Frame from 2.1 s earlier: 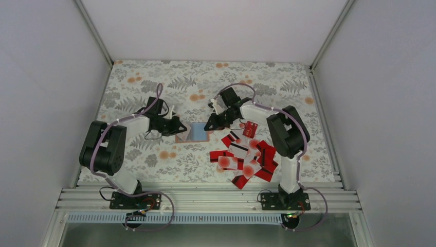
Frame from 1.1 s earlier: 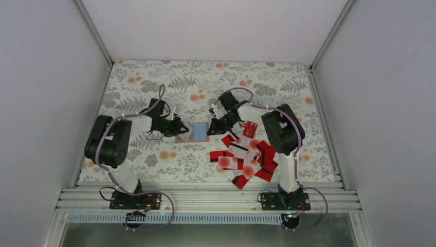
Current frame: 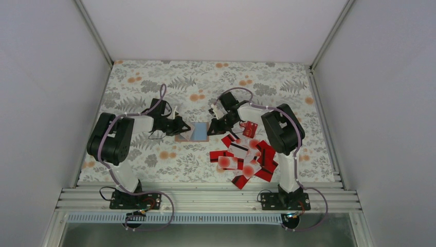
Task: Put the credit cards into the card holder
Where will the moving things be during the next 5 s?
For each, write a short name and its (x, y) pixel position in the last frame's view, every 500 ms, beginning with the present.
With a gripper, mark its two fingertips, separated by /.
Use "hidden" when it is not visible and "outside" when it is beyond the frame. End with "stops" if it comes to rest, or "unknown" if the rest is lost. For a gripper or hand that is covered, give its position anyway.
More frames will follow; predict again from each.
brown card holder with blue sleeves: (192, 132) (192, 130) (192, 130) (192, 129) (192, 129) (192, 129) (191, 129) (191, 129) (191, 129) (189, 128) (184, 127)
robot's left gripper: (190, 129)/(190, 129) (192, 127)/(192, 127) (193, 126)/(193, 126) (195, 125)/(195, 125) (195, 125)/(195, 125) (195, 127)/(197, 127) (191, 123)/(196, 122) (190, 125)/(195, 124) (193, 125)/(197, 124) (191, 125)/(199, 124) (184, 124)/(195, 123)

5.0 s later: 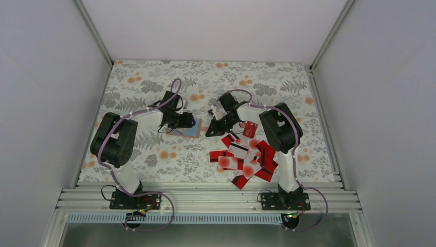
robot's left gripper: (184, 124)/(195, 123) (180, 124)/(190, 123) (174, 122)/(184, 121) (174, 123)/(181, 122) (171, 123)/(176, 123) (172, 125)/(175, 125) (174, 125)/(176, 125) (175, 126)/(178, 126) (177, 126)/(179, 125) (181, 127)/(184, 126) (180, 126)/(185, 125)
robot's right gripper: (207, 136)/(207, 136) (207, 136)/(207, 136) (207, 136)/(207, 136) (206, 136)/(207, 136) (206, 136)/(206, 136) (203, 136)/(204, 136) (199, 136)/(200, 136) stops

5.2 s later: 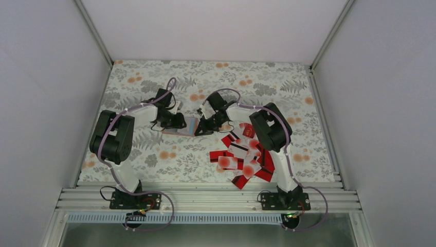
pale patterned card: (183, 126) (187, 126) (190, 127) stops
robot's left gripper: (180, 126)/(186, 126) (183, 126)/(191, 126) (184, 125)/(195, 126) (183, 131)/(200, 127) (174, 118)/(192, 114) (170, 119)/(183, 118) (174, 122)/(179, 121) (177, 125)/(181, 125) (182, 129)/(185, 129) stops
robot's right gripper: (196, 135)/(196, 135) (195, 135)/(196, 135) (195, 134)/(196, 134) (208, 134)/(209, 134) (206, 129)/(208, 129) (201, 127)/(205, 127) (196, 122)/(201, 123) (194, 124)/(199, 126) stops

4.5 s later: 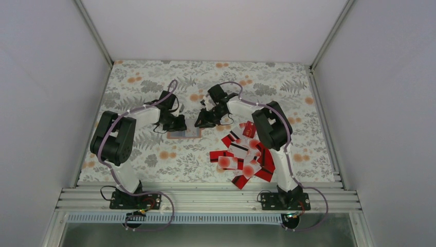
pale patterned card: (192, 128) (192, 128) (192, 128) (192, 128) (192, 128) (192, 128) (191, 128) (191, 128) (188, 128) (183, 128) hidden
robot's left gripper: (183, 129)/(186, 129) (184, 129)/(185, 129) (183, 130)/(183, 130) (184, 131)/(184, 131) (184, 131)/(184, 131) (179, 126)/(179, 126) (173, 133)/(173, 133) (170, 135)/(171, 135) stops
robot's right gripper: (195, 126)/(200, 127) (194, 127)/(198, 128) (194, 127)/(198, 128) (192, 127)/(196, 129) (191, 129)/(195, 130) (194, 129)/(198, 130) (194, 129)/(199, 130) (193, 129)/(197, 131) (189, 129)/(193, 131) (184, 126)/(188, 128) (178, 122)/(182, 125)

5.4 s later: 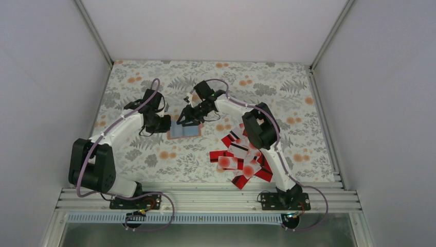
robot's left gripper: (168, 129)/(168, 129) (161, 121)/(178, 120) (193, 125)/(205, 129) (212, 132)/(222, 135) (220, 136)/(226, 137) (226, 146)/(230, 147) (229, 149)/(233, 150) (229, 149)/(233, 151) (229, 149)/(233, 150) (231, 150)/(234, 151) (227, 145)/(230, 146)
robot's right gripper: (177, 123)/(183, 125) (204, 114)/(212, 113) (232, 136)/(250, 139) (236, 146)/(250, 154) (236, 147)/(247, 155) (237, 148)/(249, 156) (237, 148)/(246, 155) (238, 149)/(246, 155) (238, 147)/(244, 151) (235, 140)/(240, 143) (238, 136)/(245, 139)

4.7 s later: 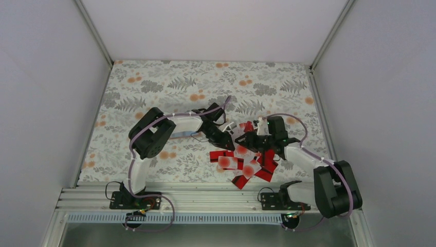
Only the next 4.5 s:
red card with black stripe: (230, 139) (230, 141) (230, 142) (230, 144) (232, 147) (232, 148) (232, 148) (232, 148) (231, 150) (231, 153)
robot's left gripper: (231, 149)/(234, 150) (229, 135)/(233, 137) (229, 128)/(236, 131) (230, 134)/(237, 136) (234, 137)/(239, 139) (235, 140)/(240, 141) (230, 133)/(236, 135) (227, 136)/(233, 137) stops
robot's right gripper: (235, 140)/(240, 143) (239, 136)/(246, 141) (240, 134)/(248, 140) (239, 134)/(247, 140) (237, 131)/(244, 137) (236, 132)/(243, 136) (235, 134)/(241, 137) (234, 134)/(241, 137) (234, 135)/(239, 137) (231, 144)/(234, 146)

